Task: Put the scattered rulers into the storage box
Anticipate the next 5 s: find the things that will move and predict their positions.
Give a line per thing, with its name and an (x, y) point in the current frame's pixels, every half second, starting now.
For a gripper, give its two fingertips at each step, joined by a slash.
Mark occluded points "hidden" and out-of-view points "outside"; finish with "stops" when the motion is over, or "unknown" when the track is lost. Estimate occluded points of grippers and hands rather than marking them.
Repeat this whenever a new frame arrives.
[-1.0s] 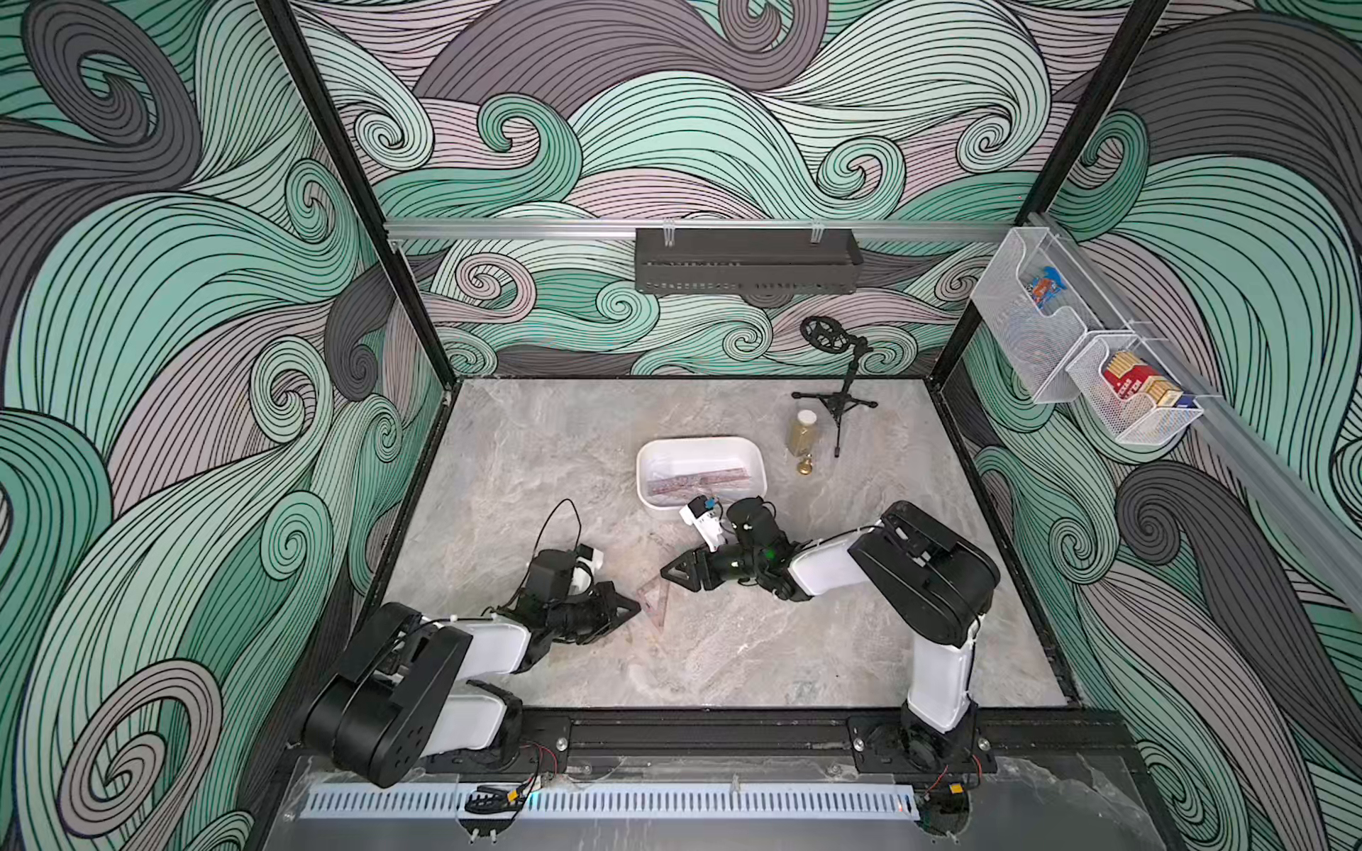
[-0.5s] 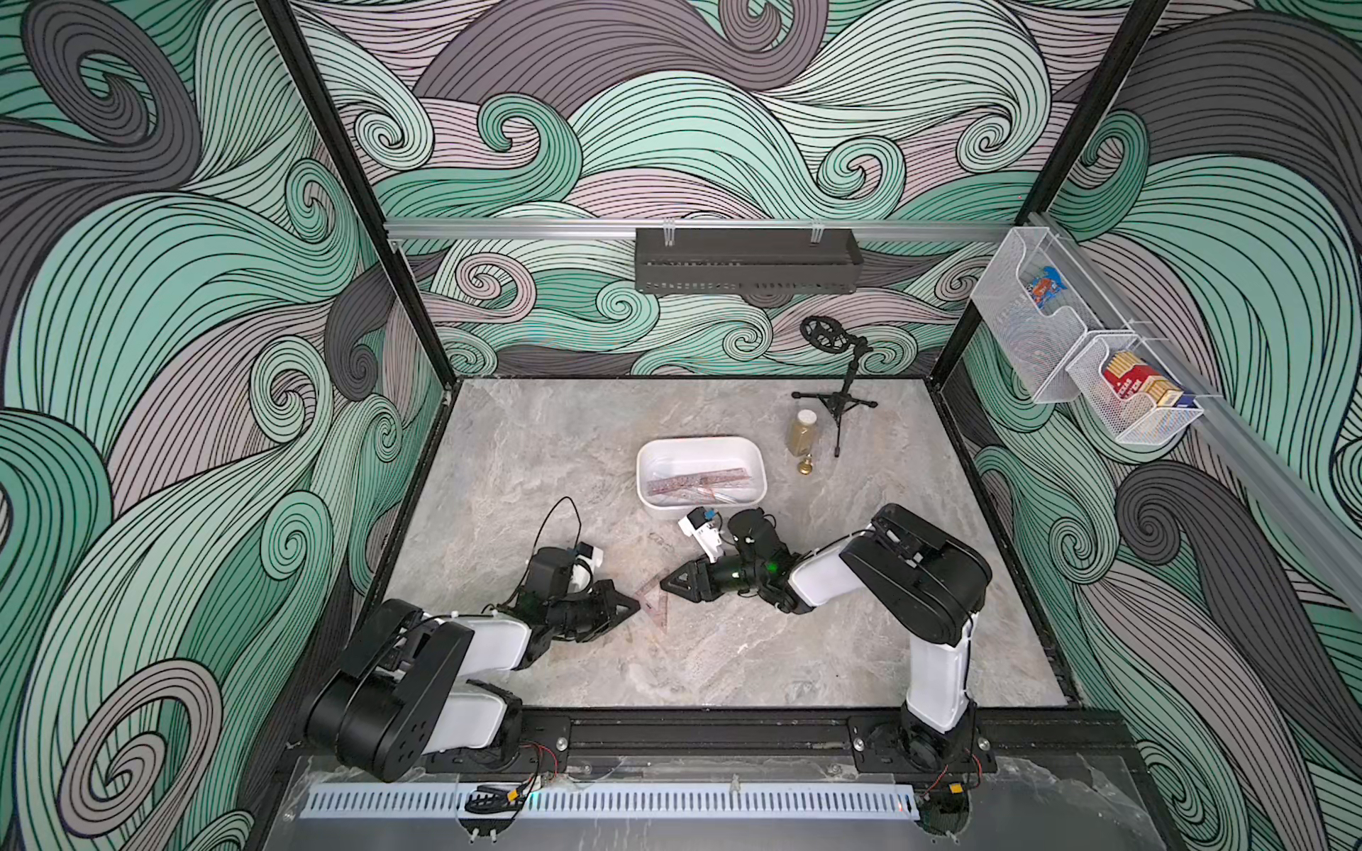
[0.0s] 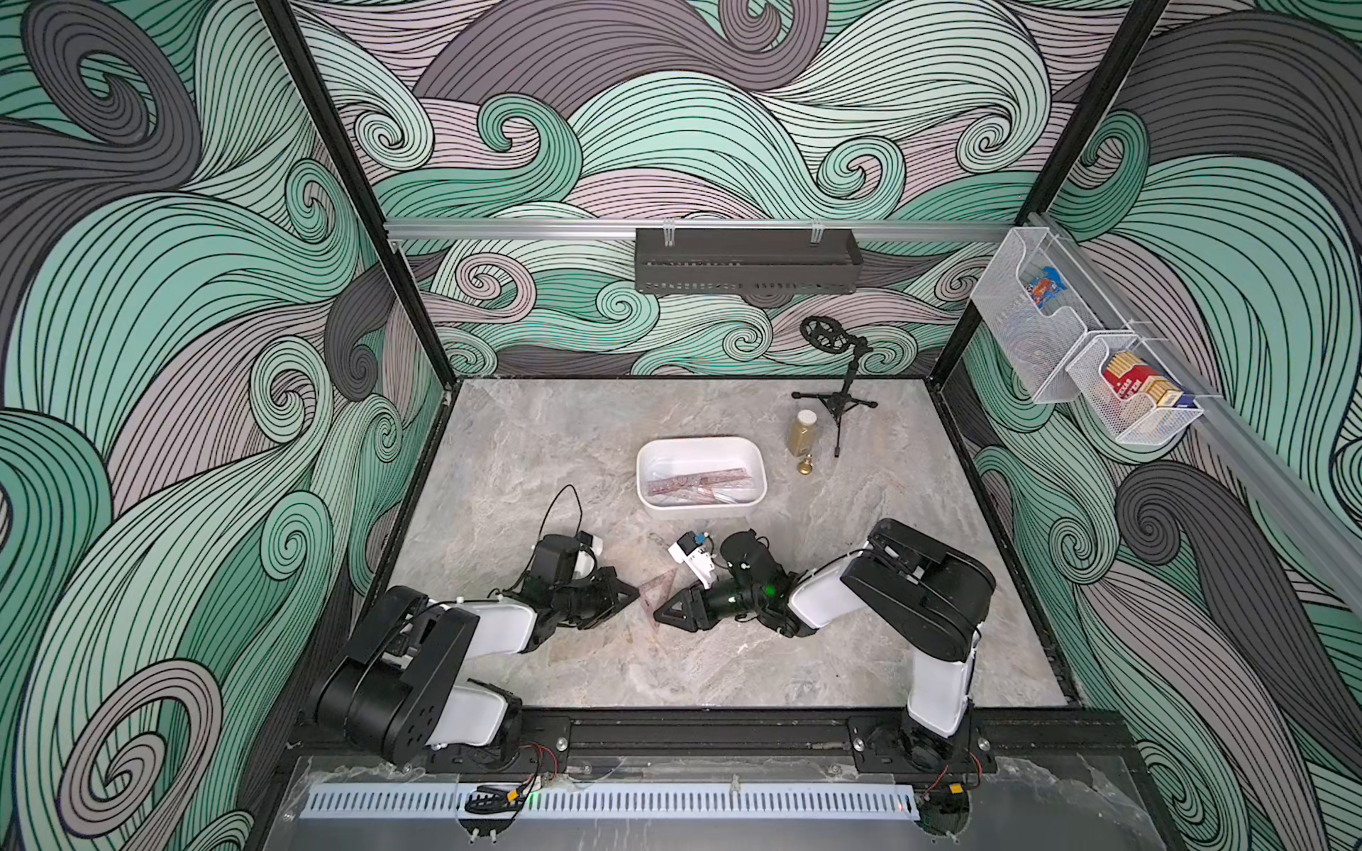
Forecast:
translucent pink triangle ruler: (651, 594) (647, 594) (649, 592) (645, 593) (643, 594) (643, 594) (642, 594) (641, 596) (639, 597) (651, 550) (676, 460)
robot's left gripper: (635, 595)/(636, 594) (635, 582)/(638, 580) (639, 591)/(640, 590) (642, 593)/(644, 592) (633, 593)/(635, 593) (630, 596)/(631, 595) (628, 595)/(629, 594) (626, 594)/(627, 594) (626, 594)/(628, 594) (619, 568)/(633, 561) (614, 529)/(632, 522)
robot's right gripper: (655, 616)/(664, 611) (653, 604)/(660, 599) (677, 574)/(683, 570) (676, 565)/(686, 561) (674, 568)/(684, 564) (668, 571)/(679, 566) (665, 579)/(676, 575) (660, 579)/(671, 575) (659, 579)/(661, 579) (664, 538)/(665, 538) (679, 438)/(680, 438)

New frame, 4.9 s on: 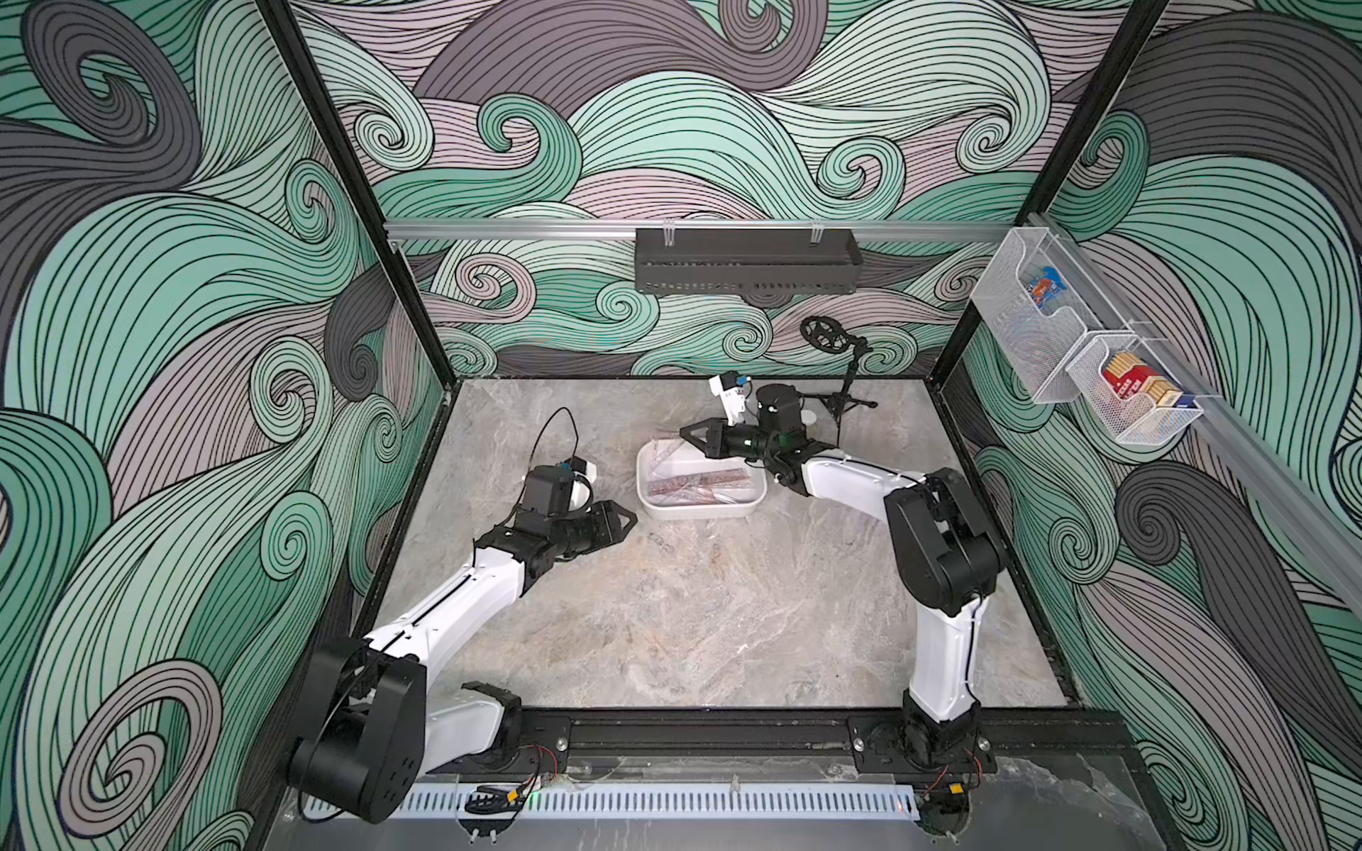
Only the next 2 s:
translucent pink triangle ruler: (677, 455) (673, 481) stops
robot's left gripper: (617, 525)/(635, 518) (610, 533)/(634, 524) (539, 508)/(590, 496) (520, 499)/(572, 499) (512, 483)/(563, 483)
robot's right gripper: (682, 431)/(683, 431) (674, 460)/(684, 460) (743, 455)/(789, 436) (879, 503)/(938, 514) (866, 473)/(920, 478)

